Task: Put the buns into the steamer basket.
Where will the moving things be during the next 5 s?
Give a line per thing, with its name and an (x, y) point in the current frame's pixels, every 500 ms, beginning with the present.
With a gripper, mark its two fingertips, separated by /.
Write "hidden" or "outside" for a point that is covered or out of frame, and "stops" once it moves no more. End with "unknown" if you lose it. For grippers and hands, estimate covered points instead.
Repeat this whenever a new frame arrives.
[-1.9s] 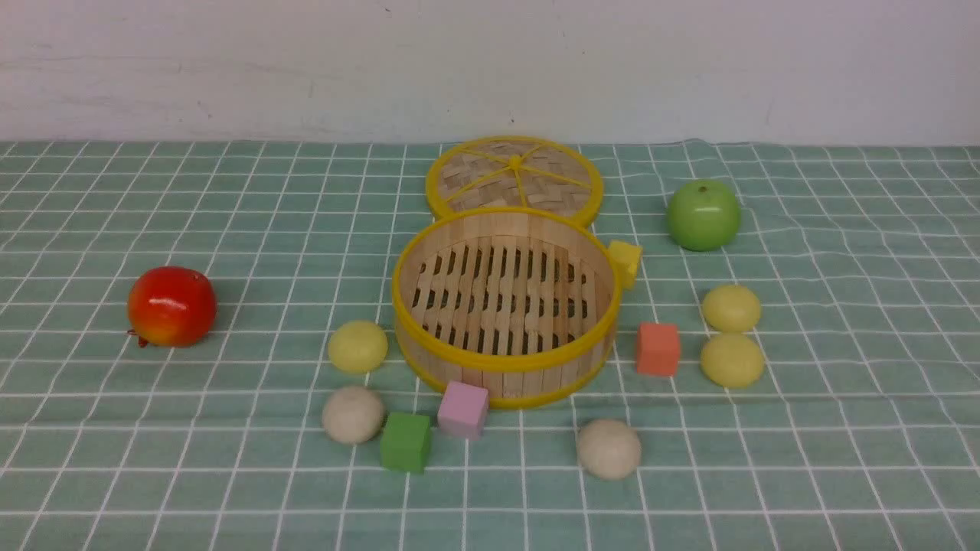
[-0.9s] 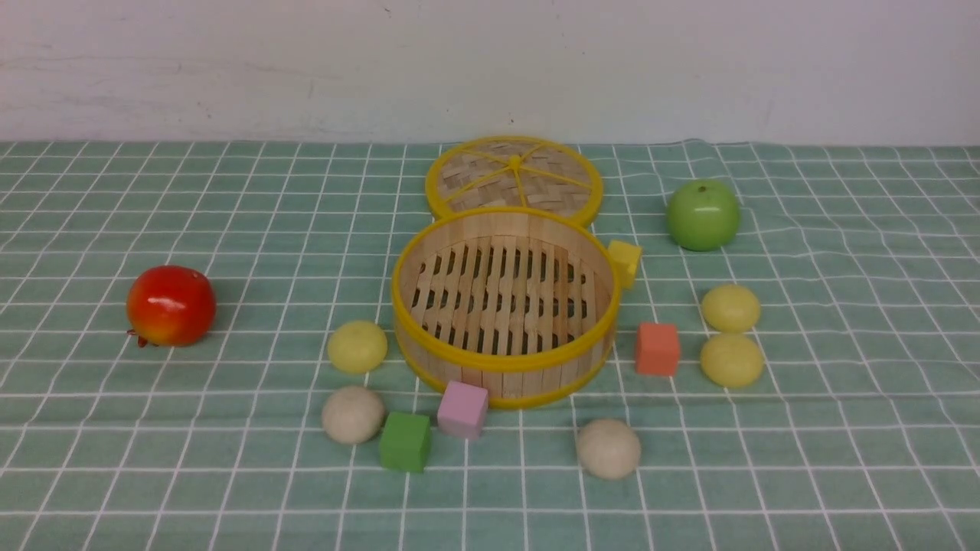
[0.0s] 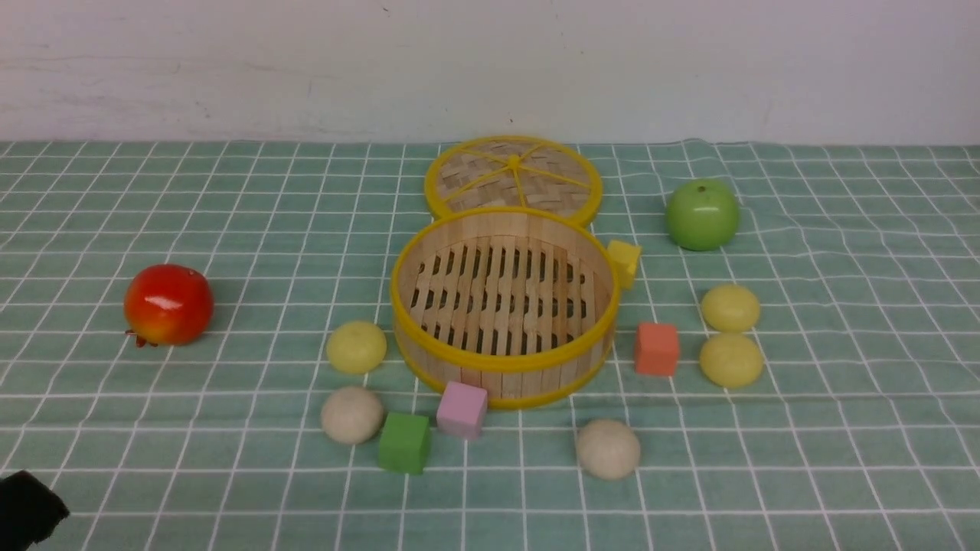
white bun: (352, 415) (352, 415) (352, 415) (352, 415) (352, 417) (387, 391) (478, 318) (478, 328) stops
robot's left gripper: (30, 499)/(32, 495) (201, 490)/(201, 490) (318, 404)/(318, 404) (321, 375)/(353, 378) (343, 397)/(372, 400) (365, 361)/(365, 361) (479, 300)/(484, 301) (443, 256)/(479, 263) (348, 332)/(364, 333) (341, 317)/(366, 321) (346, 329)/(371, 334)

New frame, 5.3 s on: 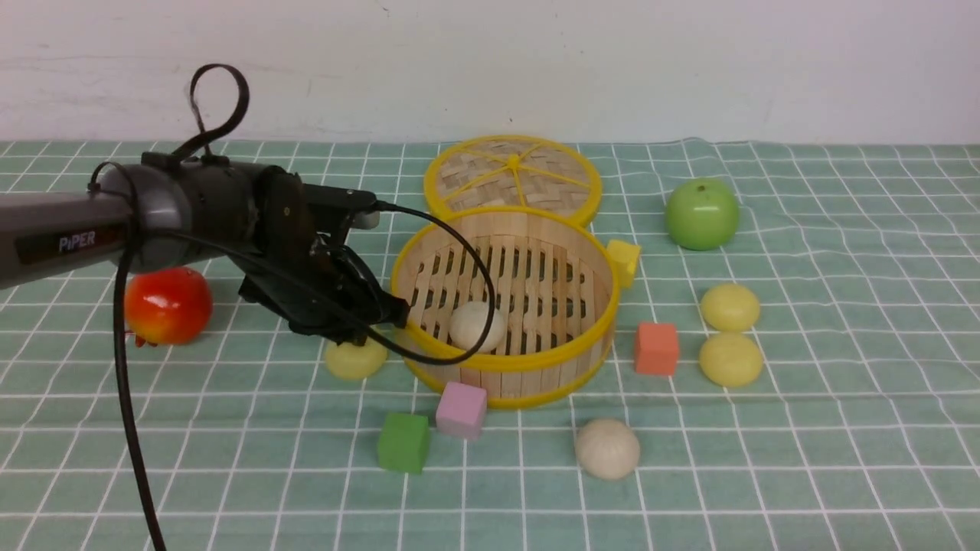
yellow bun: (355, 354) (397, 291) (438, 273) (436, 282) stops
robot's left gripper: (350, 335)/(365, 337) (408, 226)/(408, 226) (435, 257)/(439, 257) (414, 203)/(440, 208) (221, 273)/(221, 273) (17, 486)/(17, 486) (60, 523)/(60, 523) stops
robot's right gripper: outside outside outside outside outside outside outside outside outside (741, 443)/(752, 439) (594, 417)/(620, 405)

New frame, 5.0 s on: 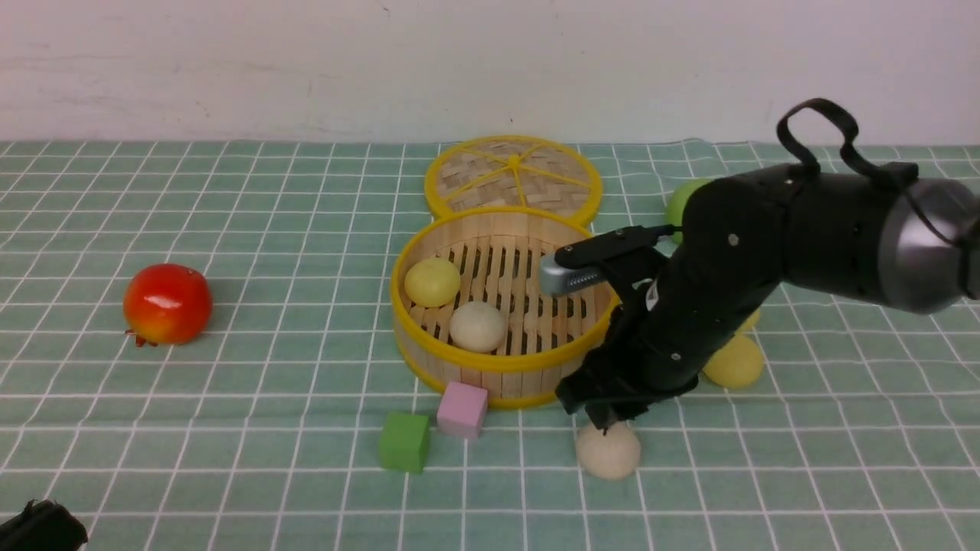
white bun: (608, 448) (609, 451) (566, 370) (532, 309) (536, 325) stops
yellow bun: (732, 360) (732, 360) (732, 360) (732, 360) (732, 360) (732, 360) (732, 360) (733, 360) (718, 332) (655, 284) (559, 275)
robot's right gripper: (594, 417)/(620, 405) (591, 435)/(619, 422) (597, 388)/(599, 387) (533, 305)/(540, 303) (515, 304)/(564, 293) (737, 295)/(769, 288) (710, 342)/(749, 338) (726, 351)/(737, 348) (739, 328)/(742, 328) (609, 251)/(611, 251) (562, 261)/(565, 261)

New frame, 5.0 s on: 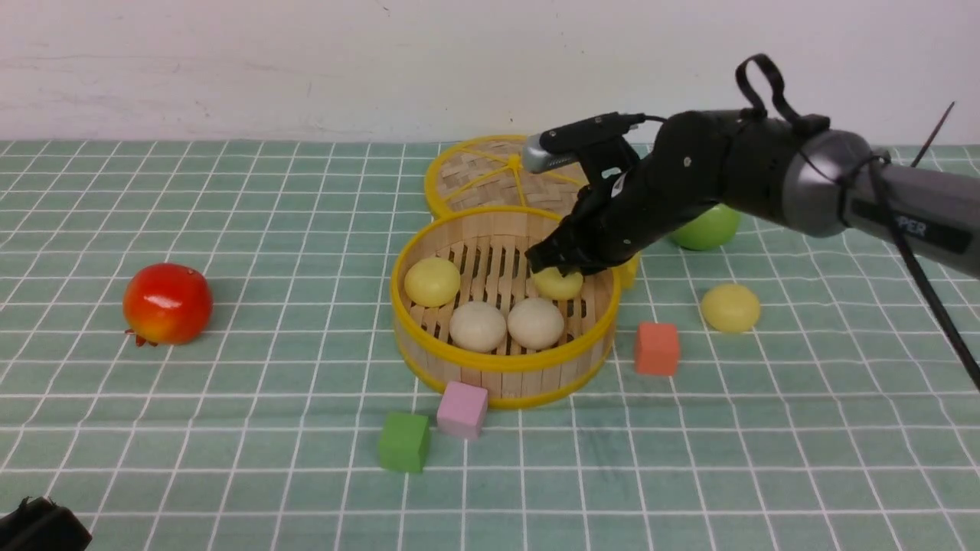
yellow bun: (730, 308) (730, 308) (730, 308) (730, 308) (726, 309) (642, 293) (539, 273) (498, 263) stops
robot's right gripper: (562, 261)/(565, 261) (559, 271)/(591, 258) (723, 254)/(764, 243) (722, 284)/(756, 282) (720, 294)/(737, 292) (630, 203)/(632, 202) (499, 232)/(506, 231) (506, 212)/(547, 199) (758, 146)/(758, 146) (956, 189)/(957, 189) outside

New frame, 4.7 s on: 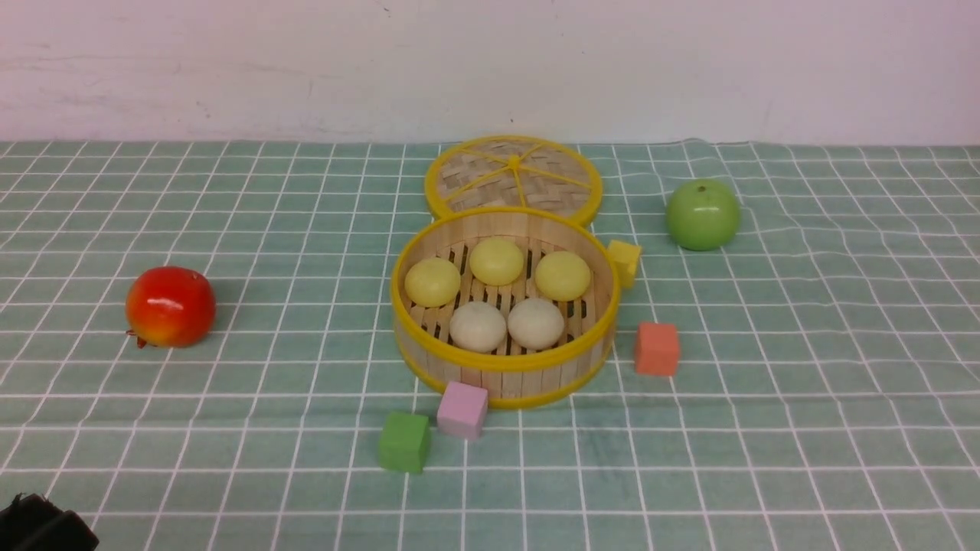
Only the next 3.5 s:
robot's left gripper: (45, 515)/(77, 531) (45, 515)/(77, 532) (45, 515)/(78, 532) (45, 515)/(78, 532) (36, 506)/(69, 523) outside outside outside

